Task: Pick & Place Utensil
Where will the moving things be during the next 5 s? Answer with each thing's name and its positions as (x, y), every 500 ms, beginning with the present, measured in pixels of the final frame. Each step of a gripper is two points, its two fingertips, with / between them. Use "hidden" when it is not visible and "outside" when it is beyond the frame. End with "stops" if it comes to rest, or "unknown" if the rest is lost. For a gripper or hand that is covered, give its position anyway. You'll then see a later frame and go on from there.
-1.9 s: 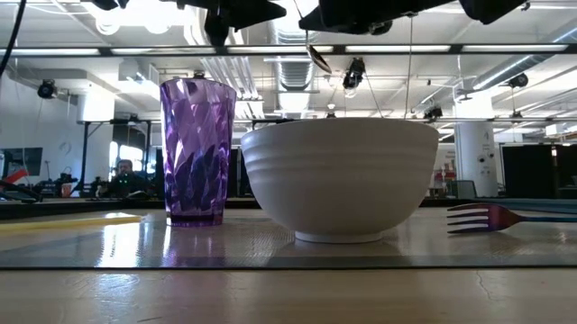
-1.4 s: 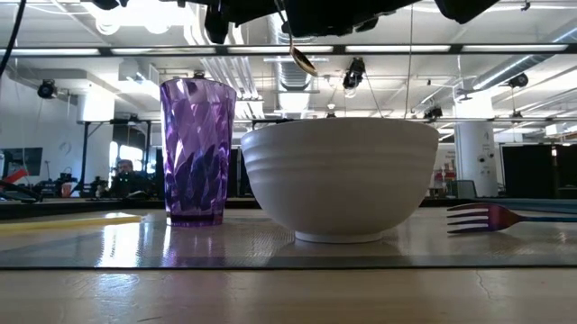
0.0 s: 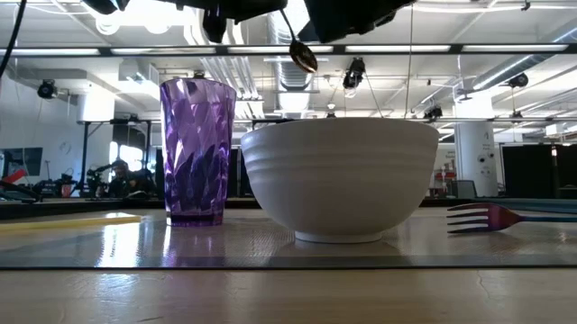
gold spoon with green handle: (288, 25) (292, 26) (302, 28) (324, 32) (336, 31) (337, 23) (338, 20) (344, 23) (370, 31) (401, 42) (413, 55)
robot's left gripper: (282, 1)/(282, 1) outside outside outside (326, 2)/(326, 2) outside outside outside (321, 4)/outside outside outside
robot's right gripper: (301, 37)/(310, 35) (332, 20)/(336, 23) outside outside outside outside outside outside outside (371, 15)/(371, 15) (389, 40)/(389, 40)

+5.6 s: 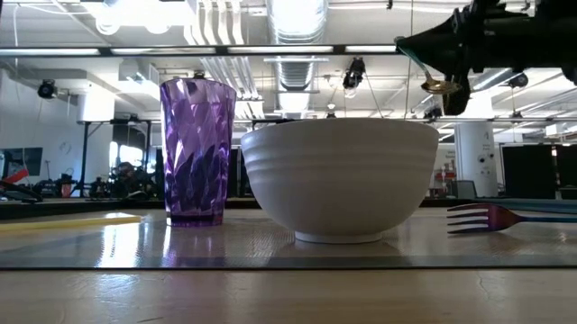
gold spoon with green handle: (426, 70) (382, 76) (337, 82) (312, 98) (300, 121) (300, 150) (302, 160) hidden hidden hidden hidden
robot's left gripper: outside outside outside outside outside outside outside outside outside (165, 17)/outside (125, 48)/(109, 22)
robot's right gripper: (395, 48)/(395, 48) (349, 46)/(349, 46) (306, 49)/(306, 49) (275, 58)/(275, 58) (267, 86)/(267, 86) (266, 119)/(266, 119) (267, 127)/(267, 127) (266, 130)/(267, 133) (265, 124)/(268, 133) (280, 98)/(284, 111) (314, 24)/(315, 38)

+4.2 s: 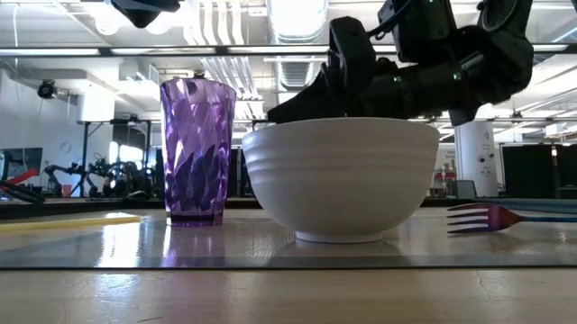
yellow straw: (61, 224) (61, 224) (61, 224) (61, 224) (61, 224) (61, 224) (61, 224) (61, 224) (59, 222) (66, 198) (72, 141)
robot's left gripper: (178, 1)/outside (153, 20)/outside (101, 68)/(87, 47) (54, 113)/(46, 102) (34, 163)/(37, 158) (29, 200)/(37, 198) (39, 215)/(49, 213) (35, 227)/(44, 229) (32, 229)/(32, 229) (51, 191)/(51, 191) (112, 121)/(112, 121)
robot's right gripper: (267, 117)/(271, 129) (293, 73)/(295, 87) (330, 12)/(331, 23) (348, 31)/(350, 40) (347, 33)/(349, 41) stops

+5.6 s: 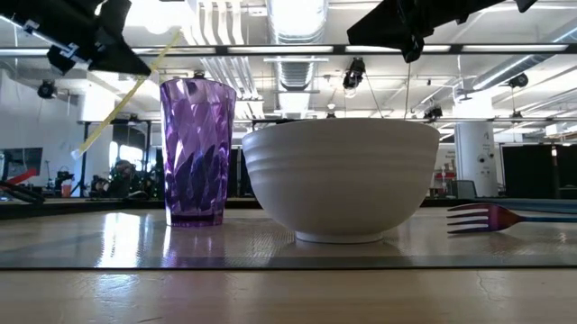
yellow straw: (127, 95) (151, 59) (175, 18) (194, 8) (203, 19) (209, 51) (216, 76) (217, 95) (217, 102) stops
robot's left gripper: (147, 66)/(147, 66) (167, 30)/(167, 30) outside outside outside (217, 5)/(217, 5) (227, 40)/(227, 40) (230, 63)/(230, 63) (232, 72)/(232, 72) stops

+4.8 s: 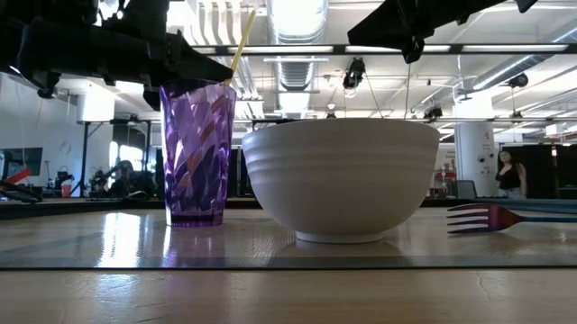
yellow straw: (217, 103) (220, 112) (220, 120) stops
robot's left gripper: (232, 74)/(232, 73) (229, 76)/(233, 69) (228, 68)/(232, 60) (230, 57)/(233, 50) (223, 31)/(225, 23) outside outside stops
robot's right gripper: (349, 38)/(349, 41) (348, 37)/(350, 42) (350, 34)/(350, 39) (376, 30)/(375, 35) (439, 30)/(434, 39) (535, 29)/(524, 41) (565, 86)/(552, 94) outside/(553, 125) outside outside outside

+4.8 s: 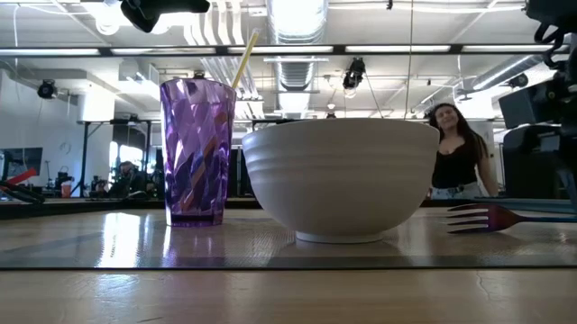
iridescent fork: (536, 219) (529, 218) (530, 173) (523, 121) (491, 62) (453, 1) (447, 7) (426, 24) (403, 54) (390, 60) (380, 48)
robot's left gripper: (206, 1)/outside (206, 1)/outside (206, 1)/outside (206, 1)/outside (207, 1)/outside outside outside outside outside (288, 2)/outside (294, 19)/outside
robot's right gripper: outside outside outside outside (505, 71)/(504, 71) (459, 10)/(459, 10) (470, 8)/(470, 8) (459, 40)/(458, 41) (446, 62)/(445, 63) (440, 75)/(439, 75) (421, 53)/(421, 53)

